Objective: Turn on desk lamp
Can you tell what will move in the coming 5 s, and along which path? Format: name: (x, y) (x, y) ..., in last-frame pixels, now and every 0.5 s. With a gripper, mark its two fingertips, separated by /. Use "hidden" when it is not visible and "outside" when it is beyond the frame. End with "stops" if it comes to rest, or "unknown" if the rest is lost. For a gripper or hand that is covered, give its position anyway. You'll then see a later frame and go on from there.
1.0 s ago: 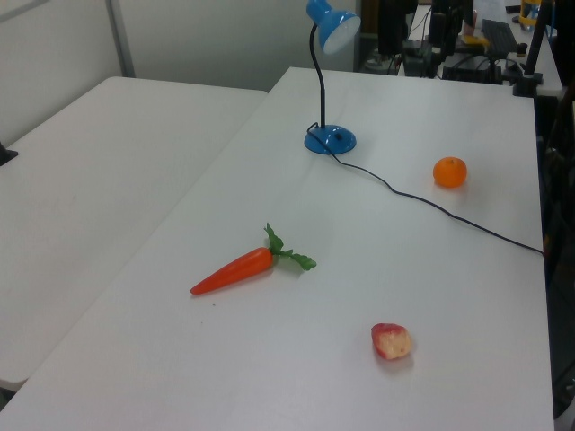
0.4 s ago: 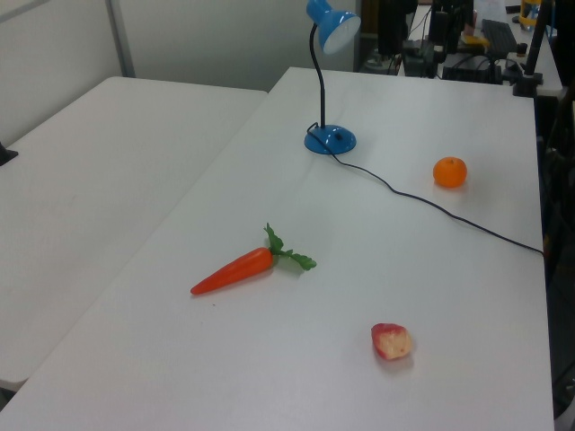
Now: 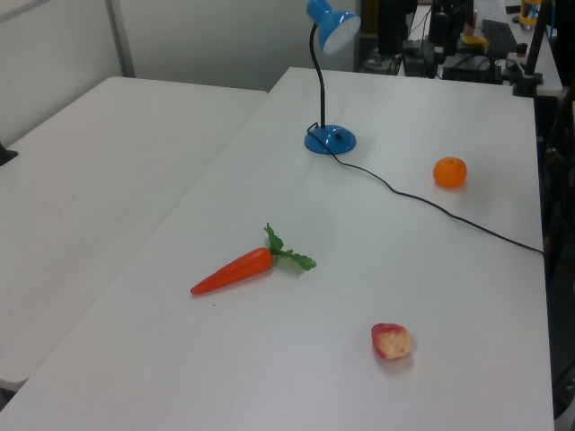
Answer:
gripper: (448, 55)/(437, 63) (444, 62)/(443, 63) (427, 69)/(425, 69) (392, 90)/(392, 90) (369, 105)/(369, 105) (352, 120)/(351, 120) (345, 124)/(344, 124) (341, 129)/(340, 129) (337, 129)/(336, 130) stops

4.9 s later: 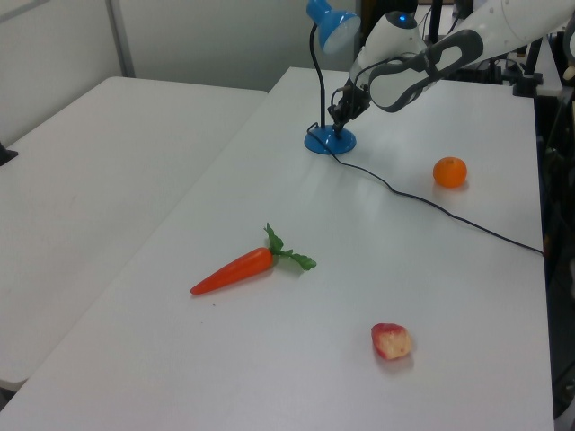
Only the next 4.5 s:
gripper: (335, 129)/(334, 129) (334, 130)/(333, 130) (334, 132)/(332, 132) (334, 132)/(332, 133) (333, 133)/(331, 133) (331, 132)/(330, 132) (345, 120)/(344, 120) (393, 102)/(384, 108) (420, 80)/(405, 91) (438, 64)/(426, 74)

